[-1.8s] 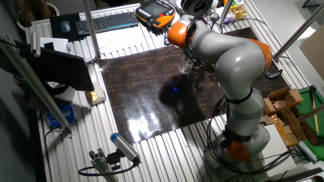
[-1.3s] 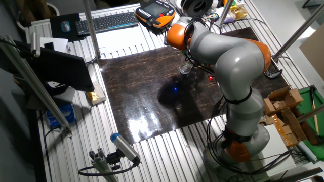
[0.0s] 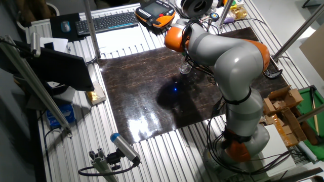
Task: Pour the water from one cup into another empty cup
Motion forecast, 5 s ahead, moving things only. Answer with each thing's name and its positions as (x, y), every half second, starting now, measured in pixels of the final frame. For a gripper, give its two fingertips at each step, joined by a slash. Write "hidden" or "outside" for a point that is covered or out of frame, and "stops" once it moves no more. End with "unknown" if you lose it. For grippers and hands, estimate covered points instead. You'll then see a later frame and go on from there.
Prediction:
clear glass mug with handle: hidden hidden (196, 54) (195, 54) (192, 54) (192, 54) (194, 54) (194, 53) (192, 52) (187, 52) (184, 55)
gripper: (199, 43)/(205, 53) (199, 43)/(205, 53) (199, 44)/(204, 54) (197, 44)/(202, 54) (195, 47)/(199, 57) (194, 47)/(199, 57) (196, 47)/(200, 56) (196, 47)/(200, 57) (193, 46)/(197, 55) (187, 48)/(191, 58) (182, 52)/(186, 62)

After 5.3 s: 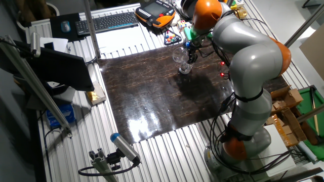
clear glass mug with handle: (182, 57) (182, 57) (182, 57) (175, 60) (169, 64) (166, 66) (166, 68) (166, 68) (166, 68) (165, 69) (160, 71)
gripper: (183, 52)/(187, 62) (183, 52)/(187, 62) (183, 52)/(187, 62) (177, 55)/(181, 65) (171, 58)/(174, 68) (168, 61)/(172, 72) (167, 63)/(171, 73) (167, 64)/(170, 73) (167, 64)/(171, 73) (166, 64)/(169, 74) (161, 66)/(164, 76)

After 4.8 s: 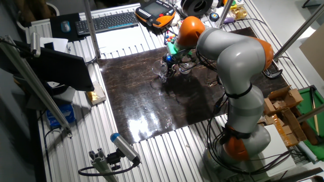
clear glass mug with handle: (161, 70) (158, 71) (158, 72) (157, 72) (157, 72) (157, 74) (156, 76) (157, 75) (160, 73) (162, 71) (163, 70)
gripper: (162, 66)/(165, 76) (159, 67)/(162, 77) (158, 68)/(161, 78) (158, 68)/(161, 78) (158, 68)/(161, 78) (158, 68)/(161, 78) (159, 68)/(162, 79) (159, 68)/(162, 78) (161, 68)/(165, 77) (165, 66)/(168, 75) (168, 61)/(172, 70)

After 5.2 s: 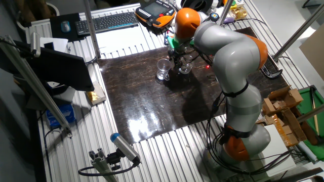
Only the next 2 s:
gripper: (169, 60)/(173, 69) (172, 59)/(175, 64) (174, 59)/(174, 59) (178, 57)/(178, 57) (181, 57)/(181, 57)

